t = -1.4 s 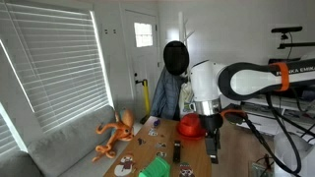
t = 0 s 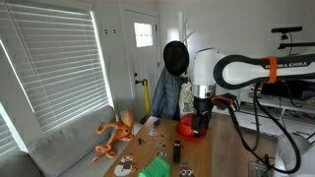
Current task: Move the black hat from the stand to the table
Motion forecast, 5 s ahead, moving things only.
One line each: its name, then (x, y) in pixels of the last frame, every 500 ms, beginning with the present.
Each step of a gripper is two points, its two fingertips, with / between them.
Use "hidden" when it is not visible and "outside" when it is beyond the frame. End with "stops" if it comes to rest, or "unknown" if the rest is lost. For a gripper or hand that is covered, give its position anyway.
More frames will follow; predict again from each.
gripper: (206, 129)/(198, 137) (198, 107)/(188, 112) (198, 106)/(188, 111) (192, 95)/(179, 97) (190, 80)/(178, 79) (190, 76)/(178, 75) (191, 68)/(179, 68) (193, 66)/(181, 64) (191, 66)/(179, 63) (188, 65)/(179, 63) (187, 66)/(178, 64)

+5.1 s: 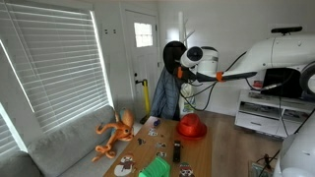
black hat: (176, 58) (176, 58) (178, 57) (180, 49) (174, 51) (164, 59) (163, 72) (163, 87) (164, 103) (163, 115) (162, 127)
gripper: (186, 66)/(178, 64) (183, 66)/(180, 65) (182, 65)/(181, 64) (182, 58)/(181, 58) (179, 56)/(178, 56) (169, 63)/(168, 63) (164, 82)/(163, 82) (171, 90)/(171, 90) (174, 97)/(173, 97) (171, 104)/(170, 104) (174, 101)/(167, 100)

